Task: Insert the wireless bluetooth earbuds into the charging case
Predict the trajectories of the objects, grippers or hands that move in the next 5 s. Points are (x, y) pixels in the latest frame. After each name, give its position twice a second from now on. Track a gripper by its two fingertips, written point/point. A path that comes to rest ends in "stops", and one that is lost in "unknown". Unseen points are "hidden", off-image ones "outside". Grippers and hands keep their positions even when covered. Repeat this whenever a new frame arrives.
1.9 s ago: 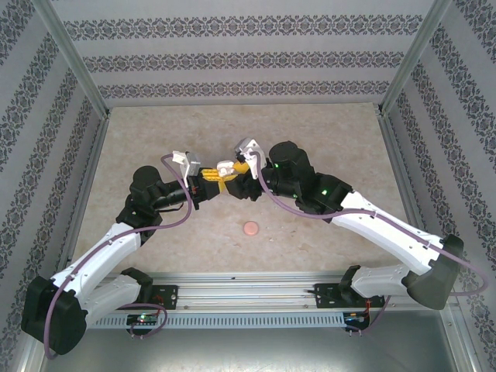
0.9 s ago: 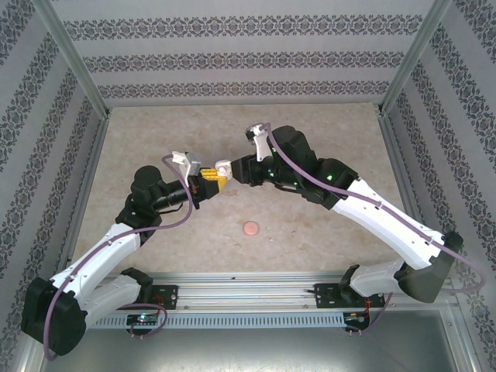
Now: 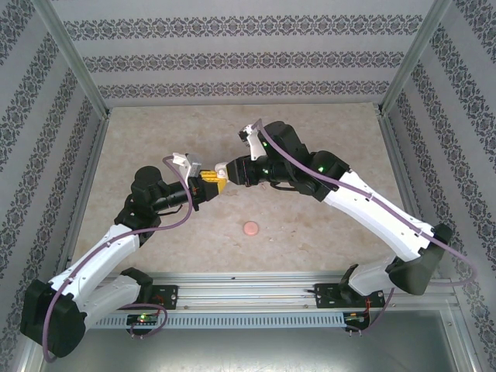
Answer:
white charging case: (222, 171) (222, 172) (222, 172) (222, 172) (229, 175) (235, 177) (236, 176) (231, 170) (217, 145) (213, 159) (210, 166)
robot's left gripper: (223, 177)/(224, 180) (222, 177)/(224, 180) (222, 177)/(224, 180) (222, 178)/(223, 181) (229, 180)/(230, 183) (234, 181)/(235, 184) (235, 180)/(236, 182) (232, 175)/(233, 177) (213, 142)/(215, 143) (211, 164)/(213, 163) (205, 169)/(211, 168)
robot's right gripper: (228, 170)/(235, 168) (228, 173)/(234, 171) (230, 173)/(235, 171) (231, 170)/(238, 169) (244, 158)/(251, 158) (232, 163)/(235, 164) (232, 167)/(234, 168) (236, 174)/(238, 174) (266, 174)/(270, 175) (278, 182)/(283, 184) (269, 190)/(275, 192)

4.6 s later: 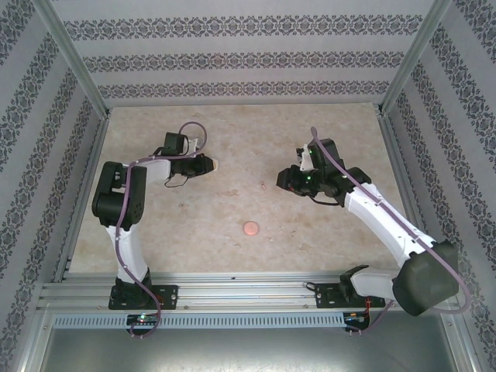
round pink charging case: (250, 228) (250, 228) (250, 228) (250, 228) (250, 228) hidden (250, 228) hidden hidden hidden (260, 219)
robot's left gripper: (211, 167)/(213, 166) (203, 170)/(211, 168) (196, 166)/(206, 164) (199, 189)/(210, 189) (210, 211)/(222, 212) (237, 221)/(252, 227) (246, 215)/(262, 221) (240, 225)/(257, 234) (243, 227)/(256, 234) (245, 230)/(253, 238) (254, 218)/(260, 228)
robot's right gripper: (277, 182)/(282, 184) (268, 192)/(273, 194) (260, 199)/(269, 201) (247, 224)/(260, 222) (248, 219)/(262, 214) (284, 219)/(300, 221) (291, 212)/(306, 216) (294, 207)/(308, 211) (293, 206)/(307, 210) (290, 207)/(301, 213) (273, 208)/(281, 215)

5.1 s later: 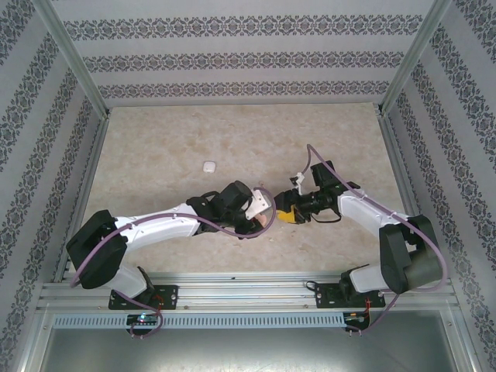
round pink charging case: (260, 219) (262, 219) (260, 215) (261, 203) (260, 190) (256, 176) (254, 169) (255, 162) (251, 169) (250, 181) (249, 180)
robot's left gripper: (255, 217)/(261, 227) (257, 217)/(262, 227) (258, 214)/(263, 223) (255, 204)/(264, 218) (232, 175)/(243, 179) (244, 172)/(251, 171) (247, 168)/(250, 166) (249, 161)/(250, 160) (244, 167)/(245, 167) (244, 177)/(244, 178) (245, 180)/(245, 181)
robot's right gripper: (270, 209)/(278, 216) (264, 214)/(272, 221) (261, 218)/(266, 221) (260, 212)/(262, 214) (261, 185)/(262, 187) (253, 175)/(254, 177) (254, 172)/(254, 174) (253, 165)/(254, 167) (259, 165)/(262, 170) (255, 176)/(260, 174) (250, 182)/(252, 182)

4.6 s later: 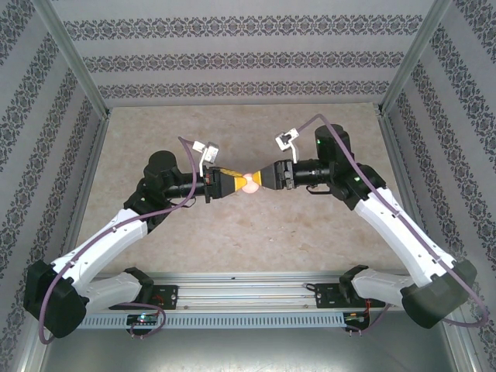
round pink charging case: (250, 183) (248, 179) (247, 174) (244, 172) (238, 176) (233, 184) (219, 183) (189, 187) (171, 196) (169, 200) (170, 201)
robot's left gripper: (244, 179)/(244, 180) (244, 180)/(245, 181) (235, 170)/(237, 176) (239, 172)/(240, 176) (239, 174)/(239, 175) (230, 185)/(230, 188) (216, 185)/(218, 188) (186, 189)/(189, 191) (167, 200)/(171, 202) (166, 204)/(170, 205) (167, 205)/(171, 206)
robot's right gripper: (253, 178)/(259, 177) (251, 182)/(252, 182) (250, 174)/(251, 174) (246, 169)/(247, 169) (243, 170)/(244, 169) (237, 173)/(241, 172) (236, 169)/(243, 169) (216, 176)/(225, 175) (175, 194)/(184, 189) (179, 205)/(188, 199) (183, 207)/(186, 204)

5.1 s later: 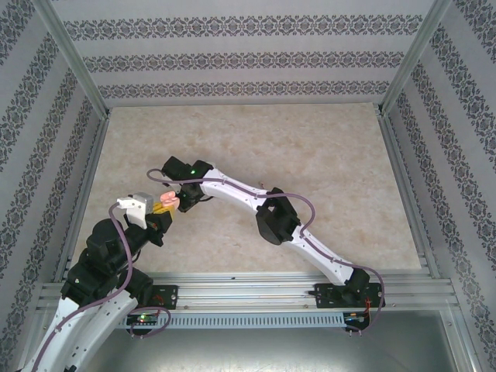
round pink charging case: (170, 202) (187, 200) (205, 199) (212, 198) (218, 201) (227, 206) (236, 211) stops
robot's left gripper: (168, 205)/(171, 207) (187, 207)/(190, 209) (207, 202)/(210, 203) (210, 201)/(212, 202) (213, 202)/(215, 204) (226, 210)/(228, 213) (233, 213)/(235, 215) stops
robot's right gripper: (183, 206)/(186, 204) (223, 201)/(226, 200) (270, 209)/(274, 209) (264, 209)/(274, 209) (266, 205)/(275, 205) (267, 210)/(275, 211) (266, 211)/(273, 211) stops

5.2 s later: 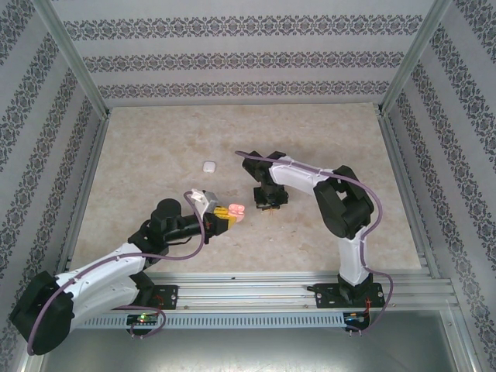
round pink charging case: (236, 213) (241, 208) (249, 189) (246, 186) stops
pink earbud: (271, 212) hidden hidden hidden (247, 184) (246, 184) (244, 184) (244, 183) (244, 184) hidden hidden
robot's left gripper: (232, 214)/(234, 217) (237, 210)/(239, 213) (247, 191)/(248, 194) (245, 187)/(247, 190) stops
robot's right gripper: (270, 208)/(272, 208) (268, 178)/(268, 178) (254, 173)/(255, 173) (247, 176)/(247, 176) (250, 179)/(250, 179) (249, 179)/(250, 179) (246, 178)/(246, 178) (247, 179)/(248, 179) (247, 181)/(247, 181) stops

